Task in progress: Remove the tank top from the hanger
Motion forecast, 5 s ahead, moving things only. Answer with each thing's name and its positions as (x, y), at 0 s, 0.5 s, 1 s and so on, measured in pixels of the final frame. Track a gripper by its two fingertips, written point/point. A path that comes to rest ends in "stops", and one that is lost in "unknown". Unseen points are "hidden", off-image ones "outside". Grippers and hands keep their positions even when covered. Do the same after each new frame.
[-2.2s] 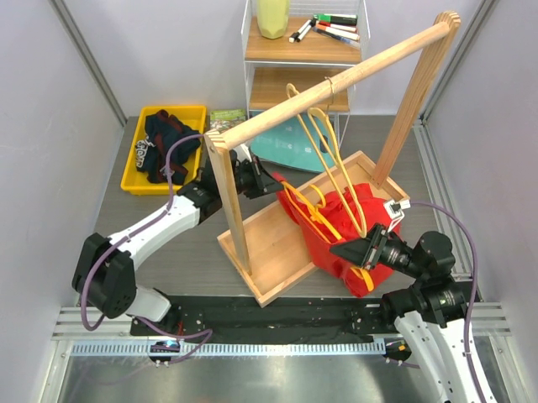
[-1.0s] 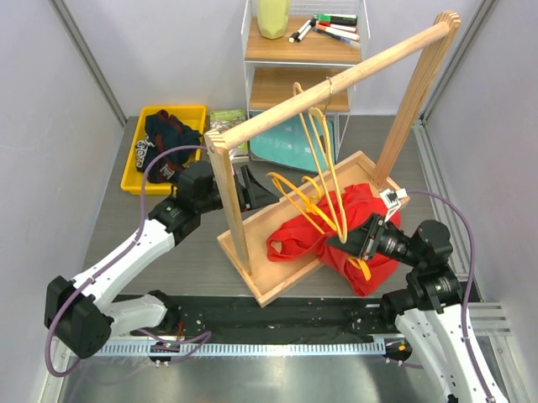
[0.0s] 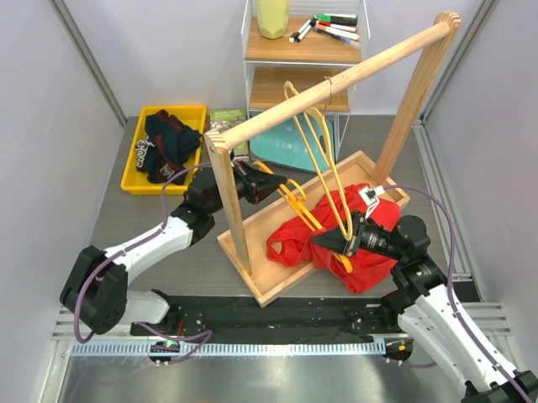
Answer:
orange-yellow plastic hanger: (303, 210) (279, 200) (256, 189) (240, 180) (282, 213) (289, 216) (305, 216) (364, 187) (389, 145) (379, 126) (361, 125)
robot's left gripper: (284, 178)/(284, 178) (264, 186)/(264, 185) (245, 176)/(245, 175) (227, 159)/(227, 158) (257, 178)/(256, 177) (266, 182)/(266, 181) (259, 198)/(259, 178) (238, 200)/(245, 187) (239, 210)/(252, 199) (239, 215)/(253, 206) (232, 207)/(250, 199)
robot's right gripper: (313, 238)/(313, 237) (316, 241)/(320, 238) (319, 240)/(329, 237) (320, 243)/(334, 240) (316, 243)/(326, 234) (316, 241)/(316, 241) (327, 246)/(328, 245) (376, 226)/(379, 227) (404, 177)/(408, 177) (386, 156)/(389, 156) (375, 166)/(383, 165)

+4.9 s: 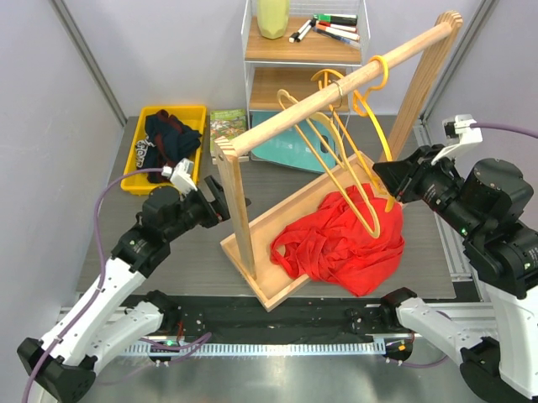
red tank top: (342, 240) (342, 240) (342, 240) (342, 240) (341, 241) (329, 243) (312, 246) (304, 242) (305, 250) stops
orange-yellow plastic hanger: (360, 126) (372, 118) (365, 118) (370, 110) (369, 113) (370, 119) (368, 120) (381, 124) (365, 116) (362, 114) (363, 112)
pale yellow hanger with metal hook: (330, 158) (331, 156) (330, 156) (330, 156) (330, 153) (330, 151) (329, 152) (335, 159) (275, 162) (276, 162) (290, 169)
robot's left gripper: (232, 208)/(249, 200) (239, 204)/(258, 195) (247, 208)/(265, 201) (243, 217)/(261, 211) (239, 218)/(257, 213) (235, 220)/(254, 215) (235, 220)/(254, 215) (233, 219)/(252, 214) (236, 219)/(254, 214) (251, 228)/(268, 221) (249, 225)/(266, 220)
robot's right gripper: (377, 165)/(381, 164) (396, 193)/(425, 201) (360, 221)/(387, 233) (339, 211)/(366, 222) (321, 218)/(338, 222) (298, 226)/(299, 226) (277, 211)/(278, 211) (280, 196)/(280, 196) (308, 230)/(312, 231) (314, 231)/(338, 239) (288, 255)/(312, 251)

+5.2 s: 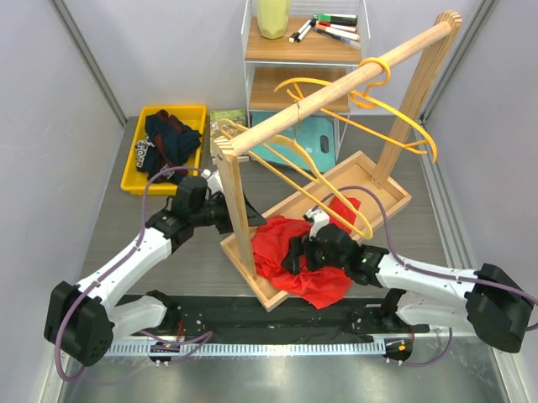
red tank top: (304, 255) (303, 255) (302, 255) (301, 256) (301, 256) (293, 249) (257, 217) (191, 155) (142, 107) (142, 106) (163, 128)
orange-yellow plastic hanger: (363, 111) (369, 116) (366, 117) (365, 108) (366, 112) (367, 114) (368, 117) stops
pale yellow hanger with metal hook: (296, 172) (303, 177) (302, 175) (300, 176) (307, 175) (302, 173) (300, 171) (299, 172) (300, 170) (298, 169) (297, 167)
robot's left gripper: (248, 226)/(266, 221) (248, 228)/(265, 222) (258, 234)/(274, 228) (271, 239)/(285, 233) (279, 236)/(282, 234) (258, 211)/(258, 211) (199, 156)/(199, 156) (152, 85)/(153, 84) outside outside (140, 71)/(140, 70)
robot's right gripper: (283, 264)/(306, 255) (286, 256)/(294, 253) (285, 252)/(287, 252) (275, 252)/(276, 251) (272, 252)/(274, 251) (278, 248)/(298, 242) (304, 247)/(326, 248) (305, 251)/(328, 252) (305, 251)/(329, 251) (304, 251)/(328, 251) (301, 252)/(324, 251)

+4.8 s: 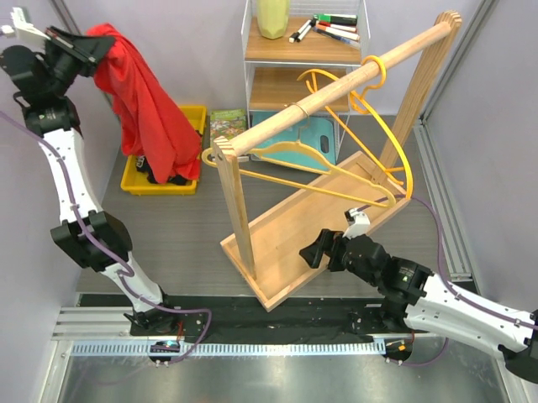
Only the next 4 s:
red tank top: (151, 113) (168, 134) (158, 129) (156, 144) (164, 153) (166, 156) (165, 156) stops
robot's left gripper: (112, 36)/(112, 36) (151, 96)/(151, 95) (108, 40)/(108, 40) (137, 88)/(138, 88) (163, 115)/(164, 115) (165, 157)/(166, 154) (137, 158)/(146, 137) (206, 175)/(224, 163) (223, 229)/(236, 222)

